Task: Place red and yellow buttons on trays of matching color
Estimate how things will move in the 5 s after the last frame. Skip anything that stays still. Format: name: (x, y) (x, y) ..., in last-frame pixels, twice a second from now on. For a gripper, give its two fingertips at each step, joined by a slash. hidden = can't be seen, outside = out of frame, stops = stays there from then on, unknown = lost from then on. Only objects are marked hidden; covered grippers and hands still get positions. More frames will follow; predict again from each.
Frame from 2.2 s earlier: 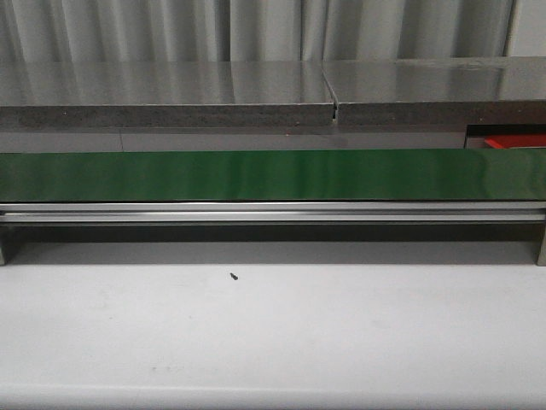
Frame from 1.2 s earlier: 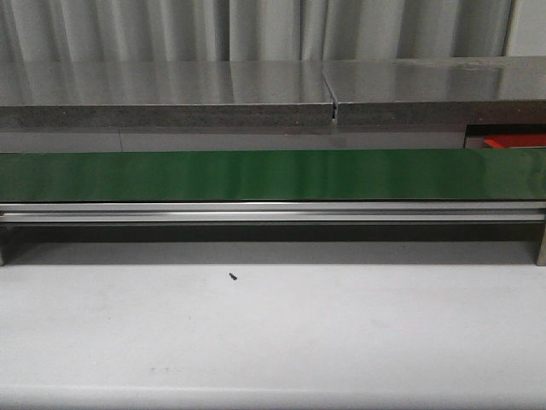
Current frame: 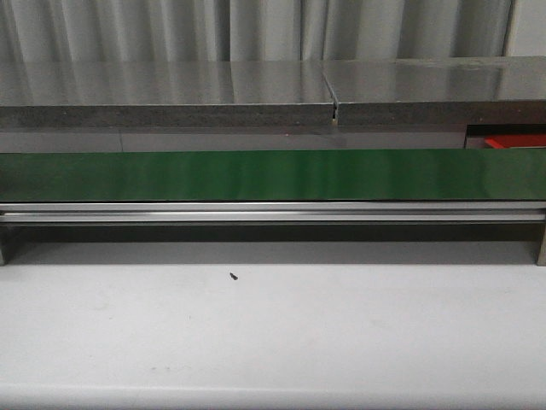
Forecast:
red push button: hidden (4, 144) (24, 144) (50, 144) (77, 143) (106, 143) (134, 143) (165, 143) (193, 143) (224, 143) (252, 143)

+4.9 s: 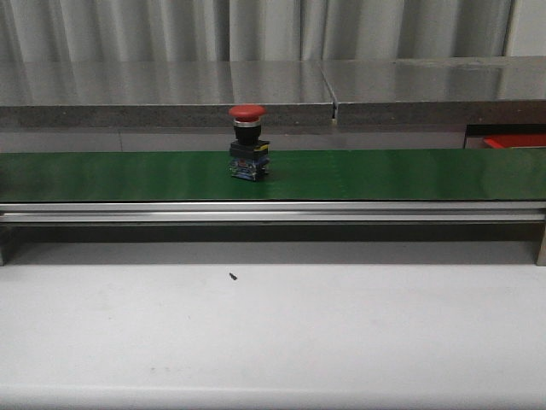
red push button: (248, 143) (281, 142) (310, 142) (343, 142) (373, 142) (403, 141) (435, 141) (467, 140) (498, 140) (520, 139) hidden
yellow push button: hidden (1, 148) (13, 146) (42, 146) (72, 146) (101, 146) (132, 145) (163, 145) (193, 145) (221, 145) (249, 145)
robot's right gripper: outside outside outside outside outside outside outside outside (513, 82)/outside (519, 138)/outside outside

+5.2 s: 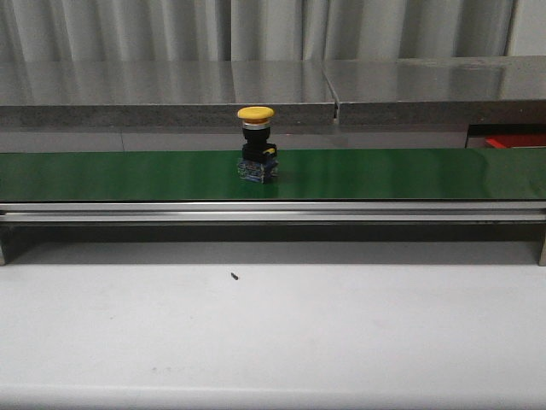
yellow push button: (258, 144) (288, 144) (318, 144) (347, 144) (377, 143) (410, 143) (443, 142) (470, 143) hidden hidden hidden
robot's right gripper: outside outside outside outside outside outside (462, 134)/(520, 132) (451, 138)/(486, 137) outside outside outside

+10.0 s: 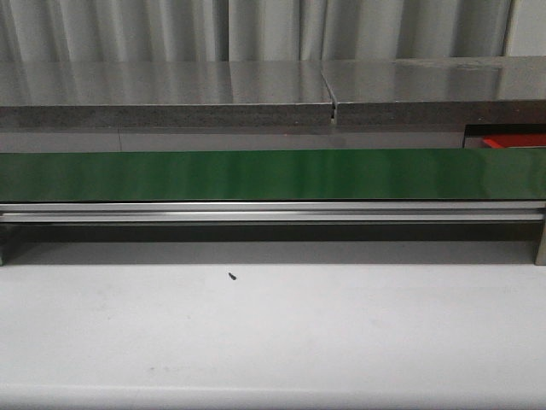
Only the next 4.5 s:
red push button: hidden hidden hidden hidden hidden hidden hidden hidden (45, 147) (74, 146)

